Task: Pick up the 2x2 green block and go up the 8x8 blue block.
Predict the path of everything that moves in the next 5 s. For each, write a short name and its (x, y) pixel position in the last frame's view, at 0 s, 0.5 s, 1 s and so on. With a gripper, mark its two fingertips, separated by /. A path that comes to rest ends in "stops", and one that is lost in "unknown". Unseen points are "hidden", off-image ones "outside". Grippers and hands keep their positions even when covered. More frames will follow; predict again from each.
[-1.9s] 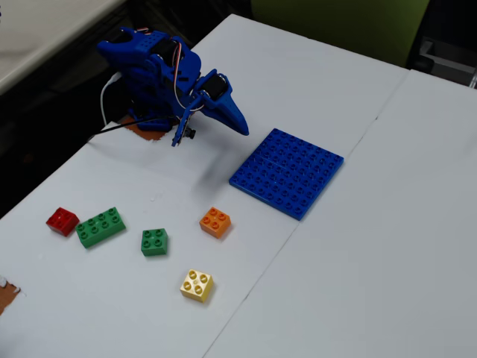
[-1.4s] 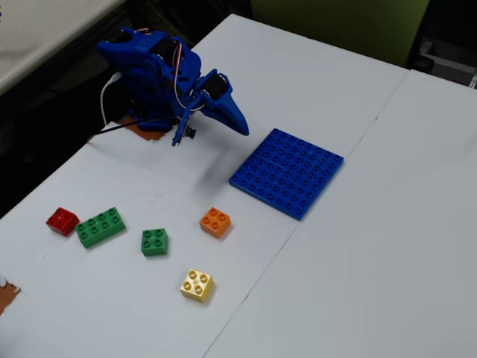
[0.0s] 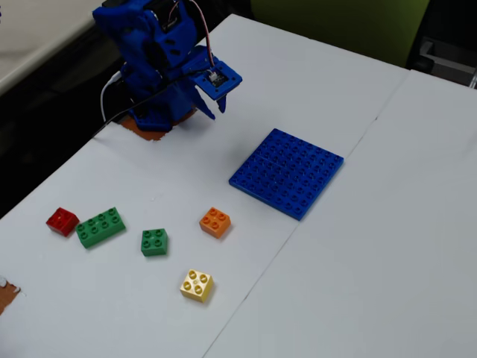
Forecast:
2x2 green block: (154, 242) (154, 242) (154, 242) (154, 242) (154, 242) (154, 242) (161, 210) (199, 170) (237, 130) (276, 89) (281, 99)
gripper: (214, 121)/(220, 117) (178, 149)/(187, 144) (158, 191)/(170, 178) (152, 235)/(160, 218) (158, 255)/(163, 234) (161, 259)/(166, 240) (163, 228)/(171, 216) (157, 150)/(168, 141) (226, 104)/(240, 96) (270, 108)/(283, 98) (279, 131)/(290, 121)

